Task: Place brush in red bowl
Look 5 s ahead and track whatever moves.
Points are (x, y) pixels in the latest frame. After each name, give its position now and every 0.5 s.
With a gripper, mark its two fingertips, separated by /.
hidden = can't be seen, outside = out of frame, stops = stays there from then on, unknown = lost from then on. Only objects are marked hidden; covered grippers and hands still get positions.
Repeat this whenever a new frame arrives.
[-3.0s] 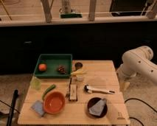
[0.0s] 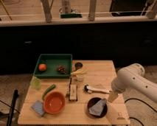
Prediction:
robot's right gripper: (108, 100)/(111, 83) (106, 101)/(109, 85) (105, 102)/(108, 86) (106, 101)/(106, 85) (105, 100)/(104, 84) (104, 98)/(102, 82) (104, 96)/(101, 80) (103, 96)/(100, 80) (102, 96)/(99, 81) (101, 97)/(99, 83) (100, 93)/(99, 88)

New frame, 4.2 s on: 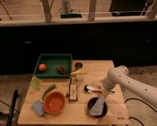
white dish brush with black bristles: (98, 90) (98, 90) (97, 89) (97, 88) (96, 88) (95, 87) (93, 87) (90, 88) (86, 89) (83, 90) (80, 91)
robot's right gripper: (101, 97)/(99, 82) (100, 96)/(99, 86) (100, 91)/(100, 90) (101, 89)/(101, 88) (101, 86)/(101, 85) (98, 86)/(98, 85) (94, 87)/(94, 86) (88, 88)/(88, 87) (82, 89)/(81, 88) (75, 91)/(75, 90) (71, 92)/(71, 91)

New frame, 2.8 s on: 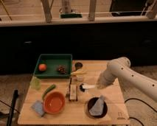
white dish brush with black bristles: (95, 87) (91, 87) (88, 88) (84, 89) (81, 90) (78, 91) (74, 92) (71, 93) (67, 94) (64, 95) (61, 96)
robot's right gripper: (97, 86)/(96, 85) (91, 88)/(91, 87) (85, 88)/(84, 87) (78, 90)/(78, 89) (72, 92)/(72, 91) (70, 93)/(69, 92) (68, 93)/(67, 92) (66, 93)/(66, 92) (65, 93)/(64, 92) (64, 94)/(63, 93) (63, 94)/(62, 94)

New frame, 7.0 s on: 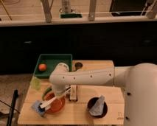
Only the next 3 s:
white dish brush with black bristles: (54, 100) (57, 100) (59, 99) (61, 98) (63, 97) stops
robot's right gripper: (59, 102)/(52, 93) (61, 104)/(50, 91) (61, 104)/(50, 91) stops

